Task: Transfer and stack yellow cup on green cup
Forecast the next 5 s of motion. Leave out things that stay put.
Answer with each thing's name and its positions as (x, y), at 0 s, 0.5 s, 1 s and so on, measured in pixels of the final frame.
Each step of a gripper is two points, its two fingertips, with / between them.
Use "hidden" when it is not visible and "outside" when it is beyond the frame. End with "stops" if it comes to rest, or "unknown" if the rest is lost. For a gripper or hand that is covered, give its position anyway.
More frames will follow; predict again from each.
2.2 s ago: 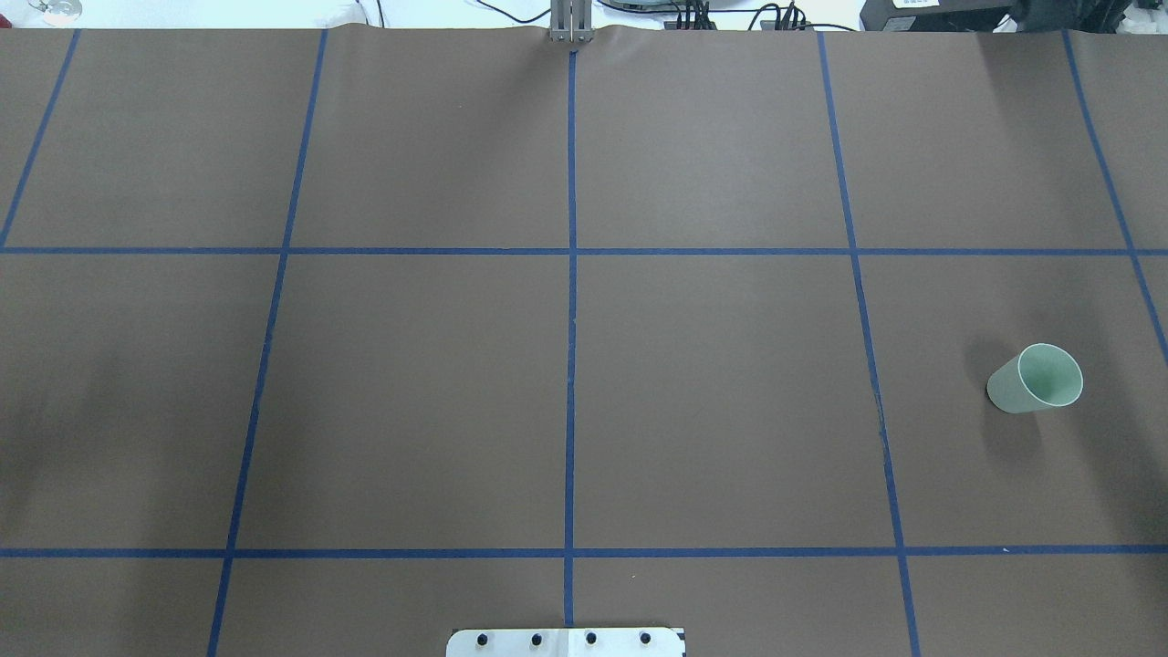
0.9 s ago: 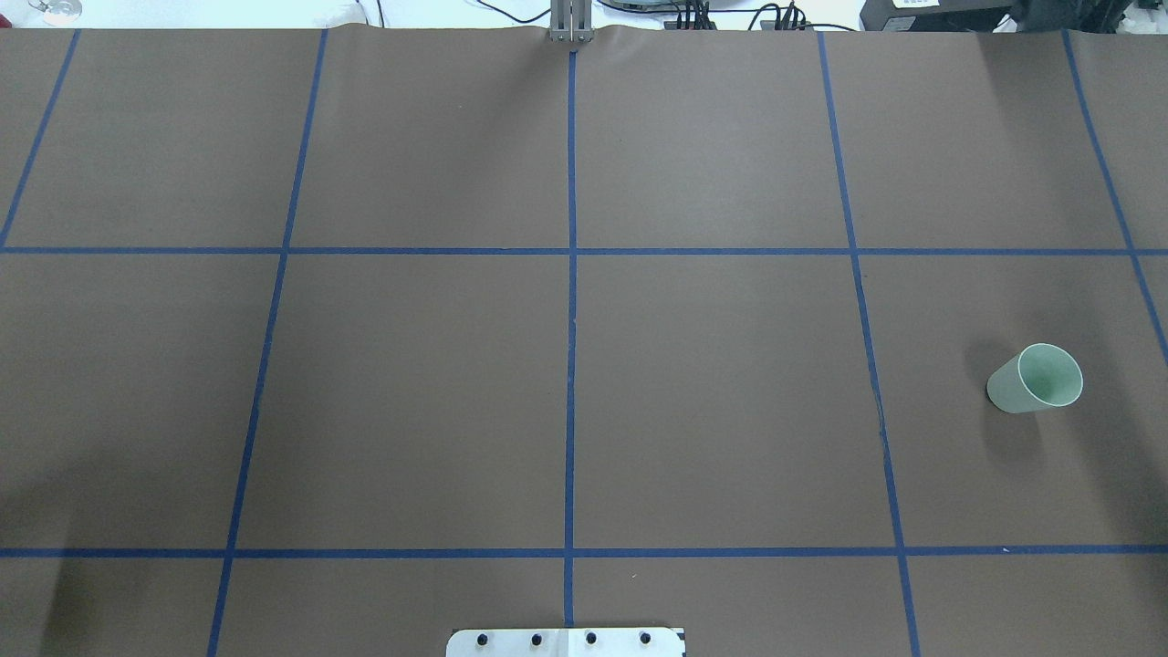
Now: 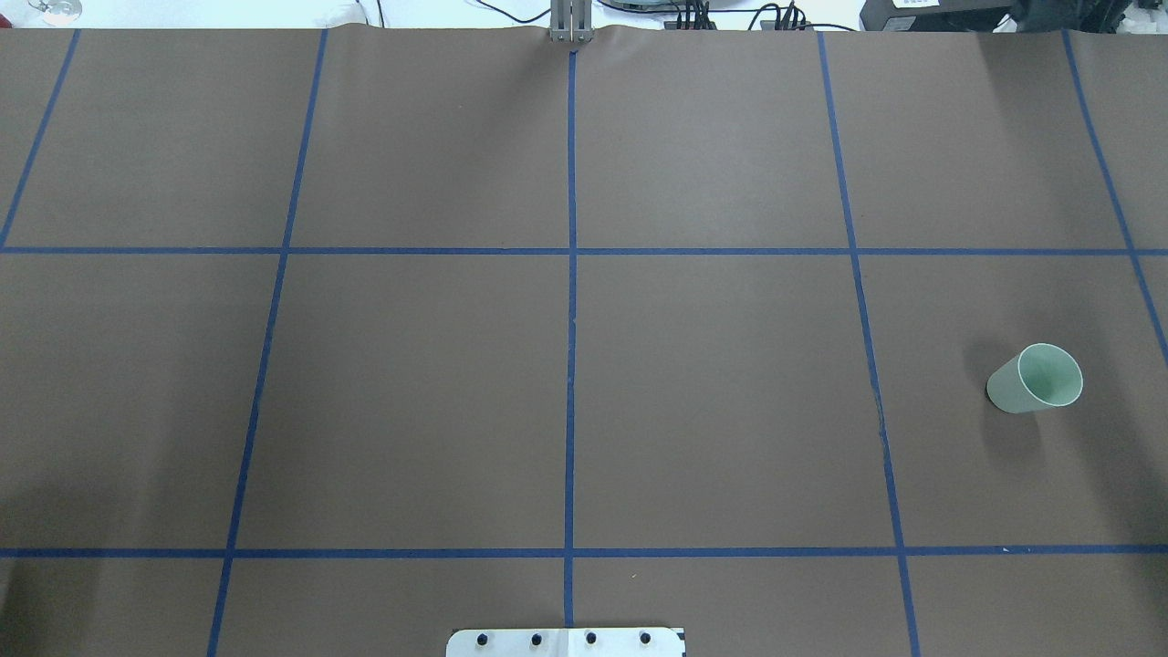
robot's left gripper: outside outside outside outside outside outside outside outside outside outside/(26, 329) (180, 236)/(236, 224)

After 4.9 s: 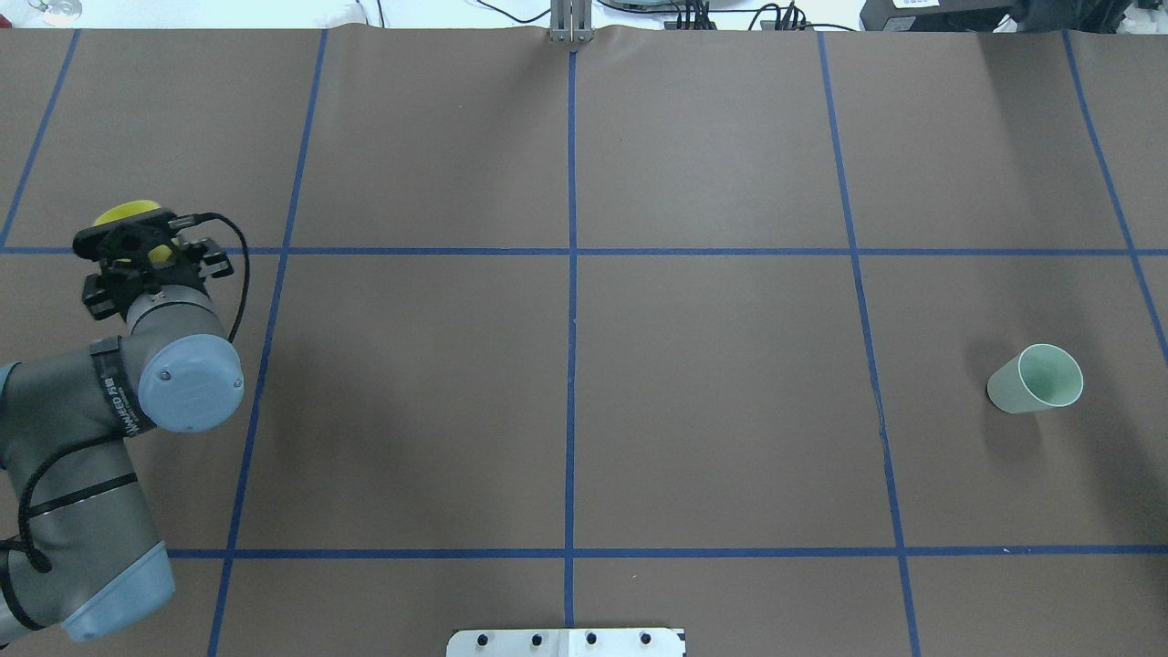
yellow cup: (135, 232) (216, 208) (297, 185) (374, 214) (443, 244) (509, 257) (519, 280) (501, 293) (538, 288) (547, 287) (536, 302)
robot's left gripper: (133, 260)/(190, 244) (261, 203)/(314, 198) (307, 196)/(359, 199) (368, 230)/(417, 241) (450, 254)/(493, 276) (512, 255)/(546, 295) (517, 277)/(541, 324) (506, 288)/(529, 336) (543, 283)/(567, 331) (551, 282)/(574, 331) (527, 308)/(549, 356)
robot's right gripper: outside outside outside outside (1102, 198)/outside (974, 210)/(1038, 213) (805, 229)/(874, 240) (730, 238)/(804, 258) (672, 273)/(748, 292) (628, 311)/(706, 328) (607, 315)/(685, 332)

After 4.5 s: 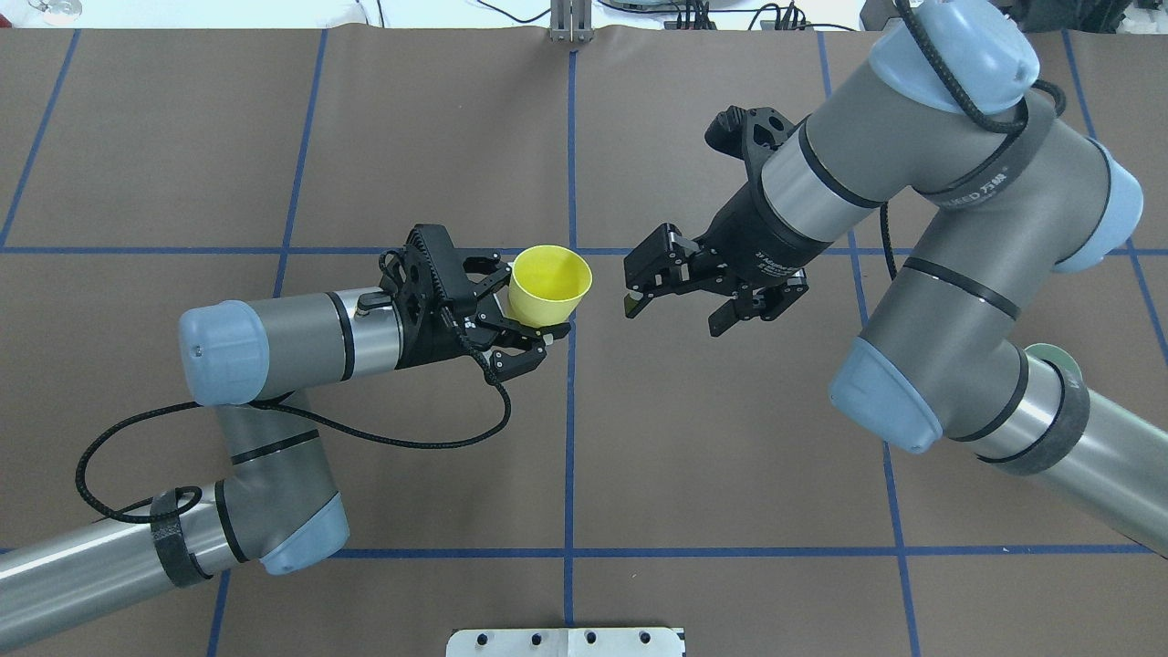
yellow cup: (548, 287) (537, 301) (526, 315) (520, 329) (533, 341) (542, 346) (545, 346) (548, 345) (554, 348) (555, 347) (616, 323)
robot's left gripper: (551, 281)/(574, 330) (530, 306)/(552, 355) (520, 312)/(542, 362) (525, 323)/(546, 374) (537, 336)/(558, 388) (548, 339)/(569, 393) (554, 337)/(575, 391) (556, 337)/(577, 391) (559, 337)/(581, 393) (551, 330)/(580, 407) (540, 332)/(569, 410)
robot's right gripper: (631, 311)/(709, 327) (607, 315)/(686, 332) (592, 312)/(672, 329) (562, 316)/(641, 331) (550, 316)/(628, 333) (547, 333)/(619, 352) (553, 353)/(615, 371) (572, 365)/(589, 370) (579, 367)/(589, 370) (581, 364)/(584, 365) (643, 341)/(646, 342)

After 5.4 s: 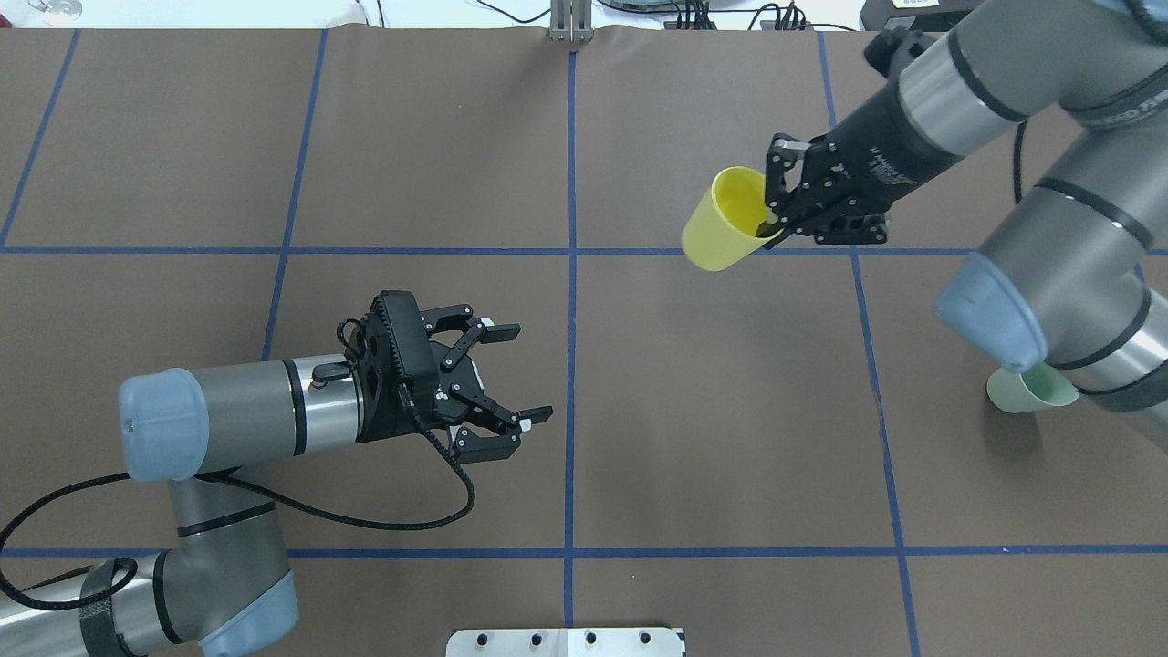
yellow cup: (730, 219) (904, 227) (1056, 270) (1106, 322) (1084, 345) (1080, 351) (1074, 355) (1055, 368) stops
robot's left gripper: (526, 336)/(555, 412) (514, 314)/(549, 386) (509, 312)/(545, 381) (506, 311)/(543, 379) (500, 313)/(536, 381) (495, 314)/(532, 382) (495, 314)/(532, 382) (492, 309)/(529, 376) (489, 308)/(527, 374) (423, 248)/(467, 306) (245, 180)/(301, 225)
robot's right gripper: (758, 242)/(761, 244) (925, 243)/(927, 245) (1093, 280)/(1096, 282) (1140, 335)/(1144, 336) (1116, 356)/(1120, 357) (1113, 362)/(1117, 363) (1107, 363)/(1110, 364) (1103, 365)/(1110, 367) (1089, 360)/(1123, 370) (1064, 325)/(1121, 340) (1049, 295)/(1127, 313)

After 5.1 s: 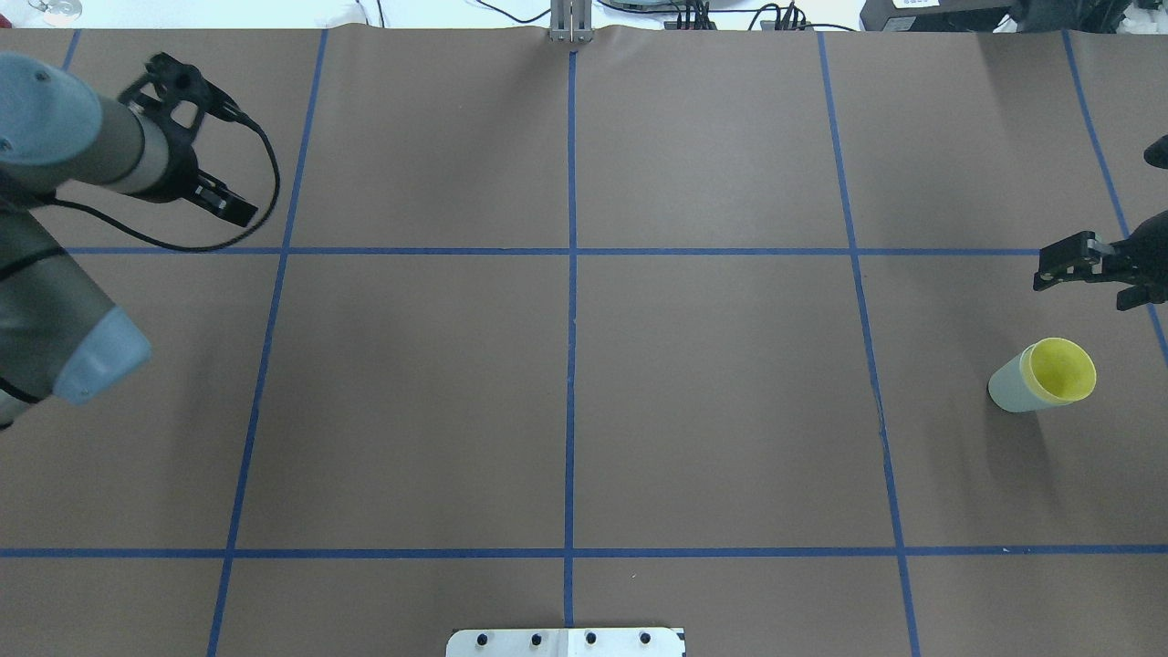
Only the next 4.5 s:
robot's left gripper: (184, 171)/(247, 211) (30, 153)/(105, 168) outside outside outside outside outside outside stops
robot's right gripper: (1039, 283)/(1117, 300) (1067, 245)/(1147, 258) (1142, 228)/outside outside outside outside stops

